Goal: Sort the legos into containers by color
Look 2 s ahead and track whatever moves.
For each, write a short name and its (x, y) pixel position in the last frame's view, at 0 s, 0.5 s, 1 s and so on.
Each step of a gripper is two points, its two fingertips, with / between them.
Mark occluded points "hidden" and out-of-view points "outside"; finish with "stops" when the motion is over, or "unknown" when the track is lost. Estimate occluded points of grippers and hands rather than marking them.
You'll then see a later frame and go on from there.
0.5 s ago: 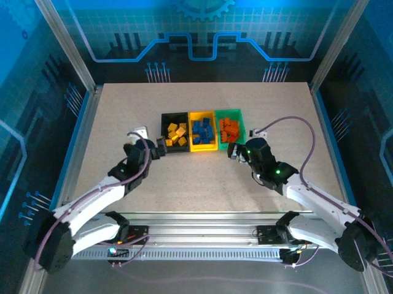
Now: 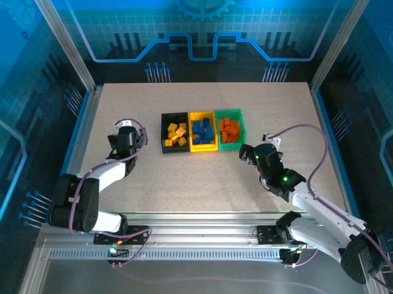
robot's left gripper: (117, 135)/(138, 130) (124, 139)/(144, 137) stops
robot's right gripper: (247, 145)/(269, 151) (262, 143)/(286, 147) (262, 140)/(283, 140) (256, 137)/(277, 136) (256, 137)/(276, 135)

